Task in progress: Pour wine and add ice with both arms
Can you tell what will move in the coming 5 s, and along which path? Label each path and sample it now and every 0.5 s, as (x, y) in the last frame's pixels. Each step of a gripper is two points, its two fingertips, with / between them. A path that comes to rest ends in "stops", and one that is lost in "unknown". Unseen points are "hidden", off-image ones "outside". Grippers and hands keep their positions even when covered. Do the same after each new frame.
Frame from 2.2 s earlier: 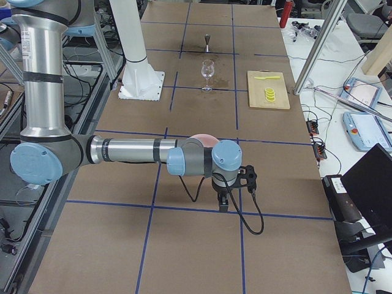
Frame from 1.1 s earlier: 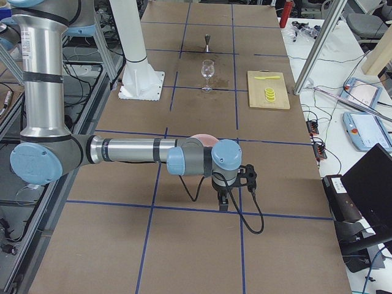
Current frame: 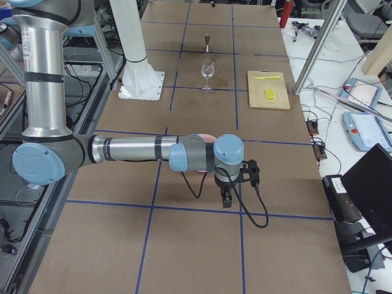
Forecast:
robot's left gripper: (214, 4)/(213, 8) (206, 13)/(205, 18) (199, 24)/(199, 29) (195, 29)/(196, 34) (198, 33)/(199, 39) (201, 37)/(201, 44) (202, 42)/(203, 49) (203, 43)/(203, 50) (205, 42)/(206, 48) stops
robot's right gripper: (223, 180)/(226, 202) (222, 183)/(224, 205) (221, 184)/(223, 206) (223, 182)/(225, 203) (225, 177)/(227, 199) (225, 176)/(228, 197) (226, 172)/(227, 194) stops

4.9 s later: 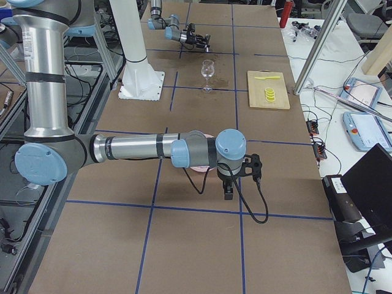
steel jigger: (208, 43) (208, 43) (208, 42) (208, 42) (210, 39) (212, 36) (215, 33) (217, 30) stops
robot's left gripper: (207, 42)/(208, 48) (207, 44)/(208, 48) (208, 44)/(209, 47) (209, 44)/(209, 45) (211, 41)/(212, 42) (215, 36)/(215, 38) (217, 32)/(217, 34) stops
robot's right gripper: (226, 172)/(227, 194) (226, 172)/(227, 194) (226, 173)/(227, 194) (226, 172)/(227, 194) (227, 171)/(227, 193) (228, 168)/(228, 189) (228, 165)/(228, 187) (228, 155)/(229, 176) (228, 145)/(228, 165) (225, 138)/(225, 157) (226, 139)/(227, 158)

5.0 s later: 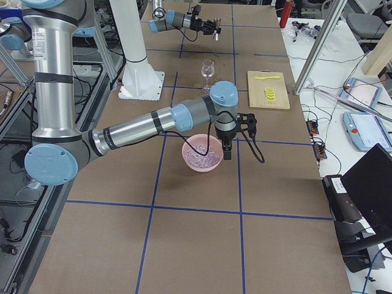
steel jigger: (216, 29) (215, 32) (213, 35) (210, 37) (208, 40) (207, 42) (205, 45) (207, 46) (208, 47) stops
robot's left gripper: (219, 32)/(219, 33) (218, 34)/(217, 36) (218, 36)/(217, 38) (214, 40)/(213, 42) (211, 42)/(210, 44) (208, 48)/(207, 50) (208, 49)/(207, 52) (209, 51)/(208, 54) (212, 50)/(210, 53) (215, 51)/(214, 54) (215, 50)/(214, 53)
robot's right gripper: (226, 139)/(227, 158) (227, 140)/(228, 159) (227, 141)/(228, 159) (227, 141)/(228, 159) (227, 142)/(228, 160) (227, 142)/(228, 160) (227, 139)/(227, 157) (224, 136)/(224, 154) (223, 133)/(223, 151) stops

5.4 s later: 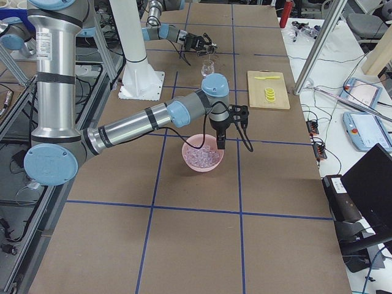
steel jigger: (211, 47) (211, 46) (211, 46) (211, 45) (211, 45) (212, 43) (213, 42) (214, 41) (215, 37) (216, 26) (217, 15)
robot's left gripper: (216, 50)/(214, 53) (216, 48)/(214, 51) (216, 47)/(214, 50) (215, 47)/(214, 50) (215, 46)/(214, 49) (215, 44)/(213, 48) (215, 44)/(214, 47) (216, 44)/(215, 47) (218, 42)/(217, 45) (218, 31)/(217, 33) (220, 19)/(218, 21)
robot's right gripper: (223, 130)/(222, 148) (223, 129)/(222, 147) (223, 128)/(222, 146) (223, 128)/(222, 146) (223, 128)/(222, 145) (222, 127)/(221, 144) (222, 126)/(221, 144) (221, 125)/(221, 142) (221, 124)/(220, 141) (219, 125)/(219, 142) (212, 132)/(211, 148)

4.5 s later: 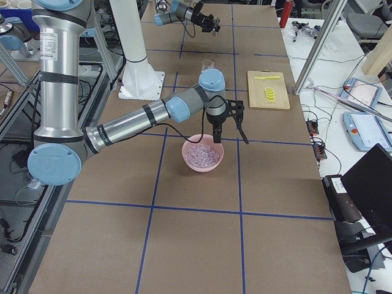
steel jigger: (216, 26) (217, 15) (218, 7) (218, 6) (218, 4) (218, 4) (218, 5) (217, 6) (217, 6) (217, 8) (216, 12)
clear ice cube: (202, 160) (202, 160) (202, 160) (202, 160) (202, 160) (202, 160) (202, 160) (202, 157) (202, 153) (202, 148) (202, 141)
robot's left gripper: (218, 31)/(217, 34) (220, 20)/(218, 22) (219, 10)/(218, 12) (220, 6)/(220, 8) (221, 5)/(220, 7) (220, 6)/(219, 7) (220, 7)/(219, 8) (219, 8)/(219, 9) (220, 8)/(219, 9) (220, 10)/(219, 11) (220, 13)/(220, 14)
robot's right gripper: (220, 125)/(219, 142) (213, 131)/(212, 147) (207, 135)/(206, 151) (205, 139)/(205, 154) (207, 144)/(207, 158) (204, 144)/(204, 158) (203, 148)/(203, 161) (203, 151)/(202, 161) (203, 153)/(203, 156) (204, 146)/(204, 150) (204, 138)/(204, 142)

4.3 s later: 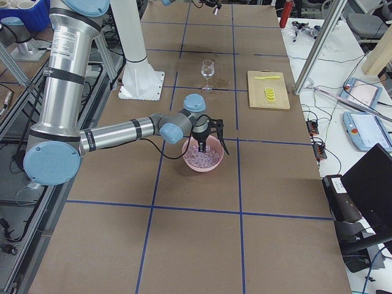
steel jigger: (217, 6) (216, 11) (215, 15) (213, 21) (211, 29) (209, 38) (208, 40) (208, 41) stops
clear ice cube: (202, 151) (202, 144) (202, 137) (202, 130) (203, 123) (203, 116) stops
robot's left gripper: (220, 9)/(219, 10) (220, 12)/(219, 13) (218, 17)/(218, 18) (214, 25)/(214, 26) (213, 33)/(213, 34) (210, 39)/(210, 40) (210, 42)/(210, 44) (210, 42)/(210, 44) (210, 43)/(210, 44) stops
robot's right gripper: (204, 149)/(204, 152) (204, 141)/(204, 145) (203, 133)/(203, 137) (204, 125)/(204, 129) (205, 115)/(205, 119) (207, 110)/(207, 115) stops

